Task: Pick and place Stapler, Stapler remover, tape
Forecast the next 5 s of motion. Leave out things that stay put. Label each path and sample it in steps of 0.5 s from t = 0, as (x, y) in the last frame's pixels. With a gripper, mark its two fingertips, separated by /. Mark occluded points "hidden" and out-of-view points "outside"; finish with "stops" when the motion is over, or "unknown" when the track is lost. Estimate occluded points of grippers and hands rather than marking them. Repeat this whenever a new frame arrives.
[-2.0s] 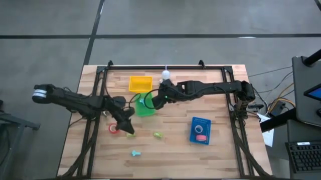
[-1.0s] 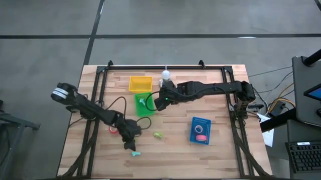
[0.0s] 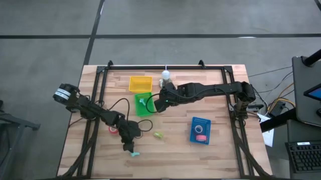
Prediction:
teal stapler remover: (135, 154) (135, 154) (134, 154) (137, 143) (142, 124) (146, 107) (148, 100) (143, 93) (144, 93) stops
green plastic basket: (144, 105) (144, 105) (144, 105) (144, 103) (143, 100) (143, 96) stops
yellow plastic basket: (140, 84) (140, 84) (140, 84) (141, 84) (141, 83) (141, 80) (139, 76) stops
robot's left gripper: (134, 151)/(134, 154) (134, 152)/(134, 154) (134, 153)/(134, 153) (138, 148)/(138, 148) (146, 122)/(146, 122) (147, 105)/(147, 105) (146, 97)/(146, 97) (142, 90)/(143, 90) (141, 89)/(143, 90) (134, 109)/(134, 110) (119, 109)/(120, 111)
robot's right gripper: (163, 101)/(166, 100) (163, 101)/(165, 100) (163, 101)/(165, 100) (163, 101)/(165, 100) (168, 100)/(170, 99) (169, 97)/(170, 97) stops

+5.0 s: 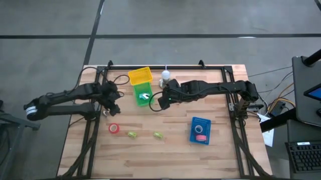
black metal stapler remover: (106, 113) (106, 113) (106, 113) (106, 113) (106, 113) (106, 113) (106, 113) (106, 113) (112, 111) (127, 105) (143, 99)
robot's left gripper: (119, 109)/(121, 111) (115, 109)/(117, 110) (118, 103)/(119, 105) (110, 104)/(111, 106) (112, 100)/(112, 106) (111, 104)/(110, 111) (111, 104)/(110, 110) (111, 109)/(110, 111) (112, 110)/(112, 110) (133, 100)/(133, 100) (145, 93)/(145, 93)

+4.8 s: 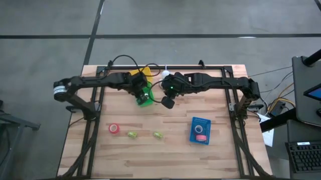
red tape roll: (114, 129) (114, 129) (114, 129) (114, 129) (114, 129) (116, 127) (123, 125) (146, 118) (169, 111) (186, 109) (199, 111)
robot's left gripper: (144, 93)/(144, 93) (145, 94)/(145, 95) (135, 101)/(138, 104) (119, 119)/(122, 122) (110, 124)/(114, 126) (113, 126)/(116, 128) (122, 124)/(122, 125) (144, 110)/(144, 111) (168, 103)/(168, 104) (188, 98)/(189, 99) (197, 105)/(198, 106)
robot's right gripper: (164, 92)/(165, 91) (164, 92)/(165, 91) (165, 93)/(166, 91) (164, 92)/(164, 91) (164, 92)/(164, 91) (170, 95)/(171, 93) (183, 101)/(184, 99) (186, 110)/(187, 109) (192, 110)/(193, 109) (200, 113)/(200, 113) (211, 104)/(211, 104)

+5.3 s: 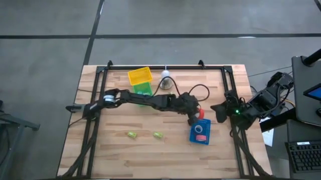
red tape roll: (200, 114) (180, 101) (172, 97) (171, 99) (181, 103) (195, 109) hidden hidden hidden (204, 123) (204, 123)
robot's left gripper: (199, 108)/(199, 110) (173, 89)/(174, 91) (168, 88)/(169, 90) (168, 90)/(169, 92) (167, 89)/(168, 93) (162, 93)/(163, 100) (160, 98)/(161, 105) (161, 99)/(162, 106) (158, 111)/(157, 118) (158, 129)/(155, 136) (161, 131)/(158, 137)
robot's right gripper: (211, 107)/(211, 107) (199, 108)/(201, 108) (178, 98)/(182, 97) (169, 99)/(174, 98) (177, 99)/(179, 98) (200, 112)/(202, 110) (205, 119)/(205, 116) (205, 124)/(205, 121) (200, 125)/(202, 118) (193, 113)/(196, 105) (192, 109)/(196, 102)

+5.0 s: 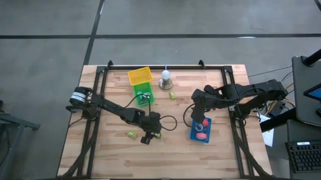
small green stapler: (158, 136) (159, 133) (160, 118) (152, 87) (142, 73) (142, 77) stops
small green stapler: (132, 134) (132, 134) (132, 134) (132, 134) (132, 134) (132, 134) (132, 134) (132, 134) (132, 134) (133, 129) (136, 105)
robot's left gripper: (161, 130)/(158, 137) (160, 132)/(159, 136) (161, 118)/(161, 122) (150, 83)/(152, 86) (139, 74)/(142, 75) (138, 74)/(142, 76) (139, 86)/(142, 91) (136, 119)/(134, 126) (135, 130)/(133, 136) (137, 131)/(135, 137) (140, 125)/(140, 129)
robot's right gripper: (192, 109)/(196, 102) (192, 108)/(196, 102) (191, 103)/(195, 97) (190, 96)/(194, 91) (189, 92)/(193, 87) (187, 91)/(190, 86) (182, 89)/(185, 85) (180, 88)/(183, 85) (175, 90)/(178, 89) (171, 91)/(173, 89) (172, 89)/(174, 88)

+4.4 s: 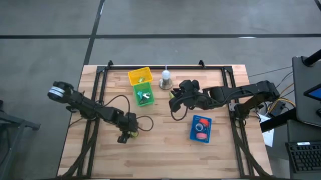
small green stapler: (133, 134) (135, 110) (138, 86) (138, 76) (140, 76) (140, 79) stops
robot's left gripper: (136, 131)/(134, 137) (138, 130)/(137, 133) (143, 94)/(145, 96) (135, 72)/(138, 73) (137, 75)/(142, 76) (139, 71)/(143, 73) (131, 67)/(134, 70) (129, 68)/(132, 70) (129, 68)/(132, 71) (131, 71)/(133, 74) (135, 70)/(131, 77)
robot's right gripper: (171, 91)/(173, 90) (172, 90)/(174, 88) (174, 86)/(175, 85) (175, 86)/(176, 85) (176, 85)/(178, 84) (173, 91)/(179, 90) (167, 96)/(176, 94) (167, 98)/(175, 95) (168, 99)/(172, 97) (163, 105)/(165, 103) (152, 102)/(152, 100)

